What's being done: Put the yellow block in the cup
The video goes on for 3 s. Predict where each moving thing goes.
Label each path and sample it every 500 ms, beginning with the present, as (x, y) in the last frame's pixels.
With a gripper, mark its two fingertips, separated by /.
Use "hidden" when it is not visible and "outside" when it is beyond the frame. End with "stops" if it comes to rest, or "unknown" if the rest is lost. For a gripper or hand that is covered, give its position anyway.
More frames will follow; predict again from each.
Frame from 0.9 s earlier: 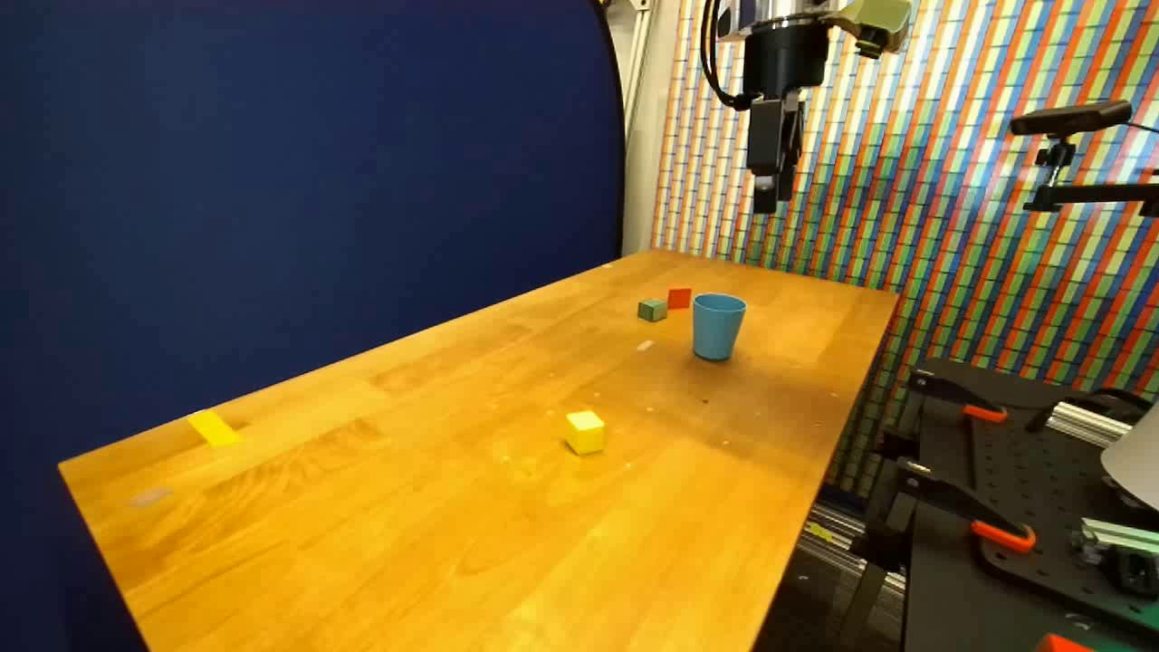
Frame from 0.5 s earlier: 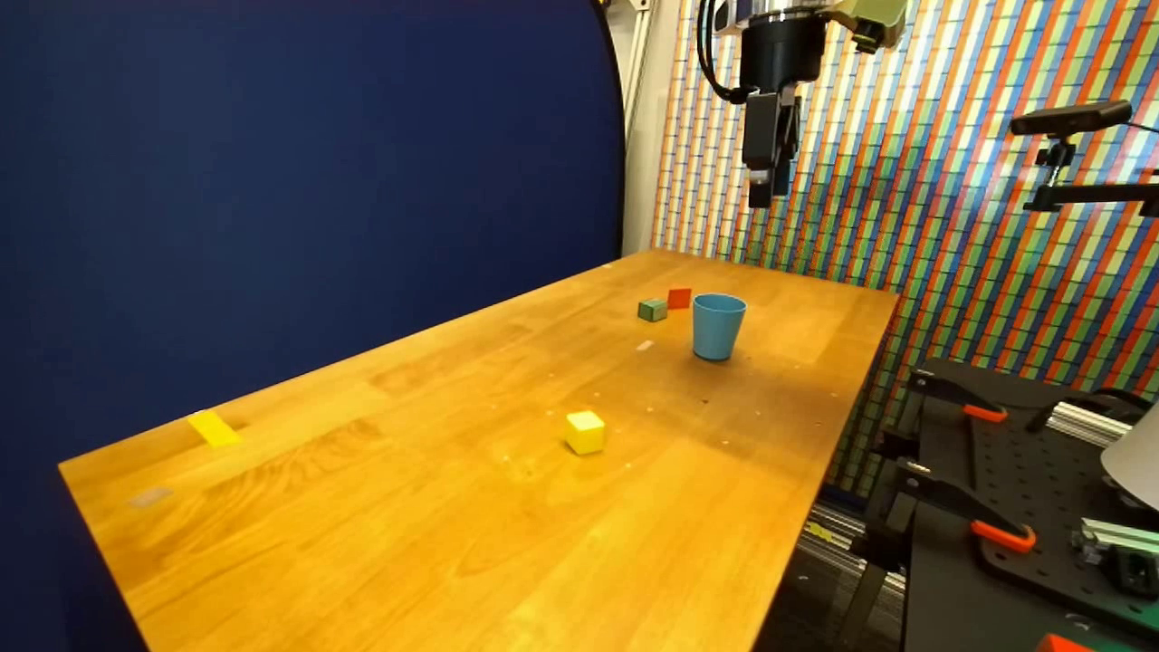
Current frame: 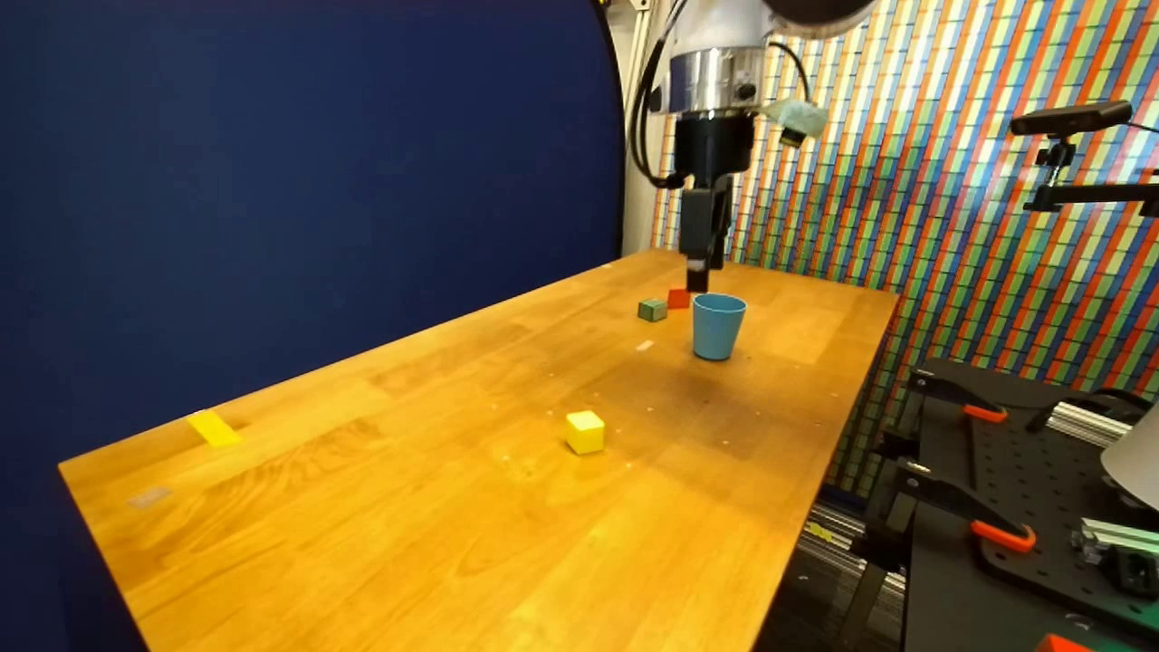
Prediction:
yellow block: (585, 431) (585, 431) (567, 428) (564, 423) (586, 382) (638, 300) (681, 266)
gripper: (711, 269)/(697, 291) (612, 382)/(595, 416) (570, 409)/(548, 445) (564, 418)/(548, 442) (581, 383)/(567, 395) (639, 299)/(623, 307) (683, 267)/(666, 274)

